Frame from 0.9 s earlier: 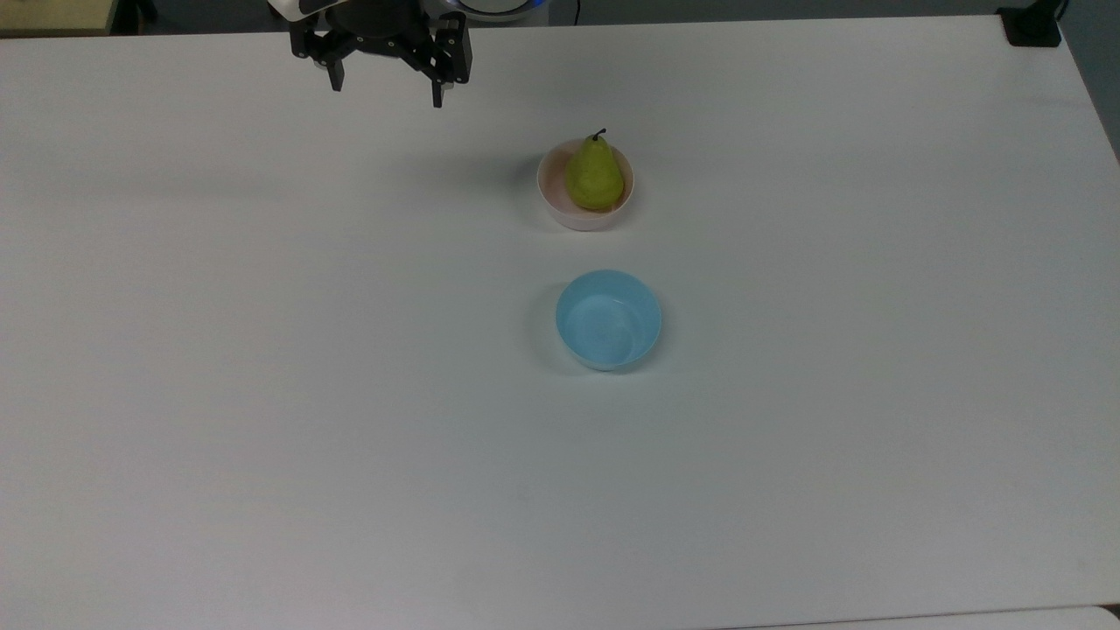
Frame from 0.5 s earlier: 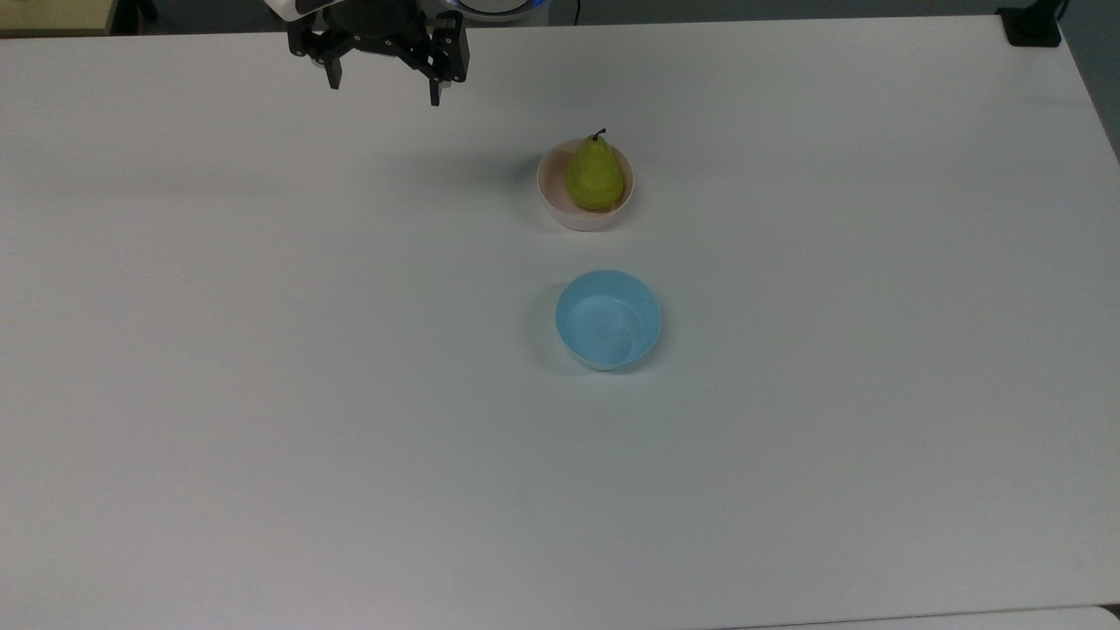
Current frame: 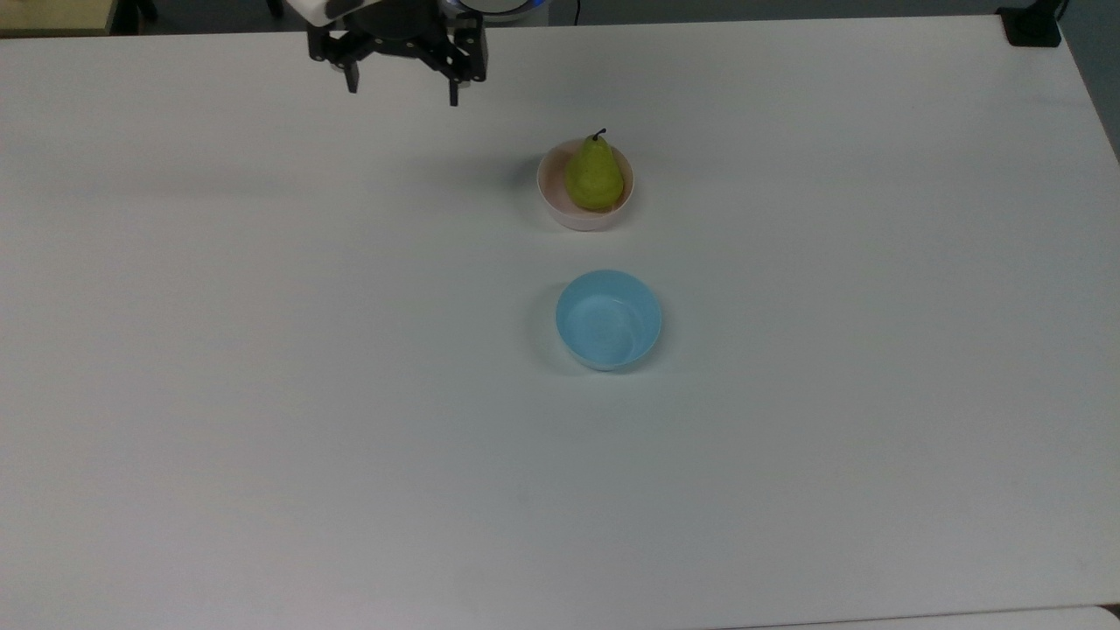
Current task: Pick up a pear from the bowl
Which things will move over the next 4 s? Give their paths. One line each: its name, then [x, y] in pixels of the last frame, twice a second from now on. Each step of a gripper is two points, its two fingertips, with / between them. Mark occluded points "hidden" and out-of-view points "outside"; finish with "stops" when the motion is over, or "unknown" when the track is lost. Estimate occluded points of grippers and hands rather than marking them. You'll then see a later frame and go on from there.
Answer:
green pear: [595, 173] [595, 173] [595, 173] [598, 171] [600, 169] [599, 164] [564, 153] [471, 194] [428, 230]
gripper: [365, 88]/[455, 98] [519, 119]/[599, 109] [559, 161]/[627, 145] [568, 181]/[628, 165] [580, 188]/[628, 174] [579, 188]/[627, 175] [548, 163]/[603, 150] [409, 192]/[468, 186] [402, 248]/[460, 243]

